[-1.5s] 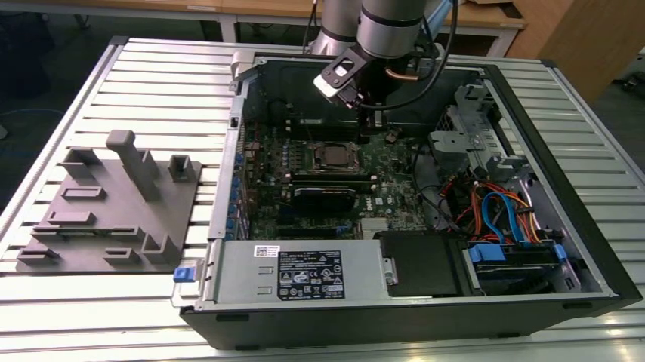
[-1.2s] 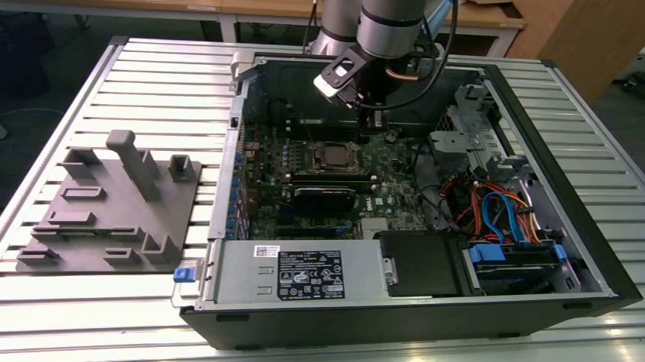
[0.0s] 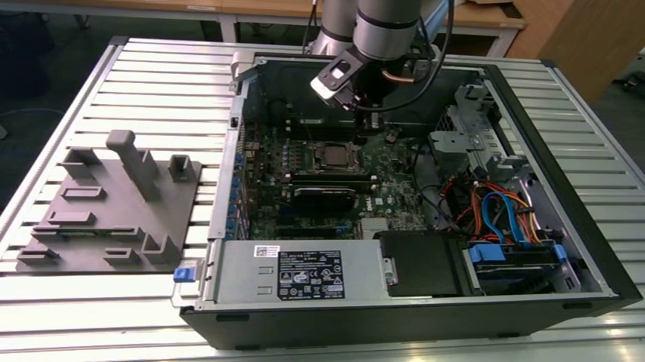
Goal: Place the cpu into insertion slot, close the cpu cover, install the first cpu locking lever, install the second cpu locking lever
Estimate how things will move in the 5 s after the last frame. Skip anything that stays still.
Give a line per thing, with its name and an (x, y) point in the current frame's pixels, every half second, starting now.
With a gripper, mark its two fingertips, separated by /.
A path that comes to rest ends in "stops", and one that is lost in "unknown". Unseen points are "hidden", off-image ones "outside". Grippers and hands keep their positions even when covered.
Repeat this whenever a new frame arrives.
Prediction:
gripper: (356, 149)/(356, 149) (352, 150)/(352, 150) (347, 152)/(347, 152) (338, 154)/(338, 154) (330, 156)/(330, 156) (324, 158)/(324, 158) stops

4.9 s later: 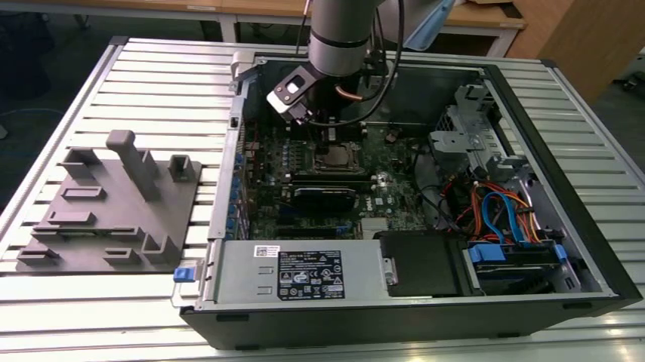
gripper: (321, 158)/(321, 158) (321, 158)/(321, 158) (326, 158)/(325, 158) (334, 158)/(334, 158) (335, 158)/(335, 158) (336, 158)/(336, 158) (336, 158)/(336, 158) (337, 158)/(337, 158) (337, 157)/(337, 157) stops

